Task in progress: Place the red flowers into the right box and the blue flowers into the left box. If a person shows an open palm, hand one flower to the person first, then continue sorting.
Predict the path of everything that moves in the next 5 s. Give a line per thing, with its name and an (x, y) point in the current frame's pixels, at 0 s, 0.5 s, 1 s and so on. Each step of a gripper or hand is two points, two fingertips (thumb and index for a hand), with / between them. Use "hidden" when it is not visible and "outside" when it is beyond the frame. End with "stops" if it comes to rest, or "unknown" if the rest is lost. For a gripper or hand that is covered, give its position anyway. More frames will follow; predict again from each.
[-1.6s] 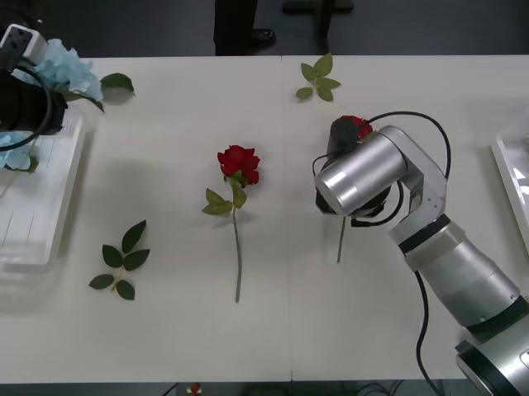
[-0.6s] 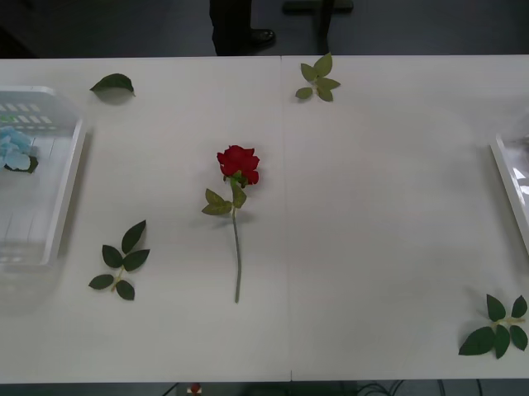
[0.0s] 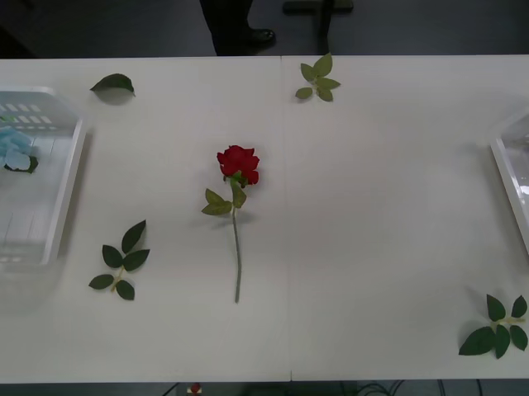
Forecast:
red rose: (235, 202) (235, 202) (235, 202) (235, 202) (235, 202) (235, 202) (233, 203) (228, 203) (242, 171) (286, 128) (348, 102)
left gripper: outside outside (73, 140)/(105, 154) (112, 153)/(148, 166) (162, 169)/(201, 181) (212, 185)/(254, 196) (218, 195)/(247, 204) (227, 198)/(237, 202) (246, 166)/(251, 168) (295, 126)/(300, 125) (360, 101)/(365, 99)
right gripper: outside outside outside outside outside (463, 157)/(450, 210) (457, 160)/(448, 214) (455, 161)/(447, 215) (455, 160)/(447, 215) (444, 159)/(444, 219) (425, 159)/(430, 212)

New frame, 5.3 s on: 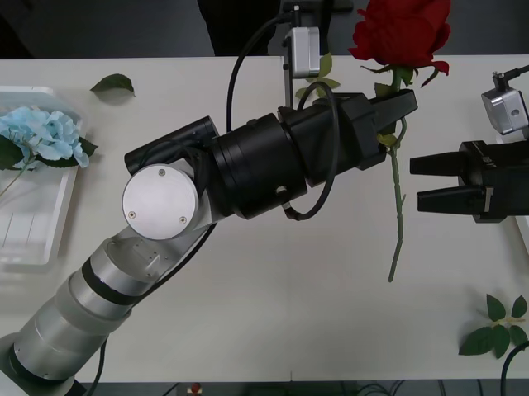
red rose: (398, 103) (398, 104) (398, 104) (397, 104) (396, 103) (413, 102) (464, 103) (517, 95) (472, 50) (418, 13) (383, 7)
left gripper: (411, 101)/(416, 99) (411, 103)/(416, 101) (410, 104)/(415, 101) (409, 104)/(414, 101) (402, 104)/(418, 102) (337, 118)/(365, 125) (242, 136)/(265, 164) (236, 107)/(250, 157) (231, 106)/(244, 160) (227, 106)/(239, 163) (227, 106)/(239, 163)
right gripper: (410, 166)/(417, 201) (412, 193)/(431, 219) (391, 192)/(407, 213) (384, 200)/(391, 210) (381, 205)/(383, 207) (400, 200)/(402, 203) (459, 190)/(460, 192) (515, 170)/(516, 172) (458, 108)/(455, 113) (398, 51)/(393, 58) (368, 32)/(363, 40)
human hand: outside outside outside outside outside outside outside (340, 99)/(318, 134) (337, 113)/(316, 147) (334, 117)/(333, 139) (349, 87)/(374, 103)

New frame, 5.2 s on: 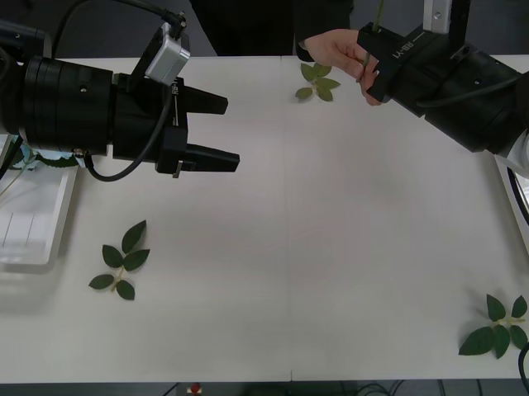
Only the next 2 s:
red rose: (381, 7) (386, 8) (346, 8) hidden hidden
left gripper: (227, 106)/(239, 163) (227, 106)/(239, 163) (227, 106)/(239, 163) (227, 109)/(238, 167) (237, 120)/(243, 184)
right gripper: (365, 29)/(360, 37) (386, 13)/(338, 50) (411, 42)/(371, 92) (481, 96)/(459, 157) (498, 132)/(488, 197)
human hand: (361, 75)/(376, 104) (355, 80)/(371, 108) (325, 53)/(326, 87) outside outside

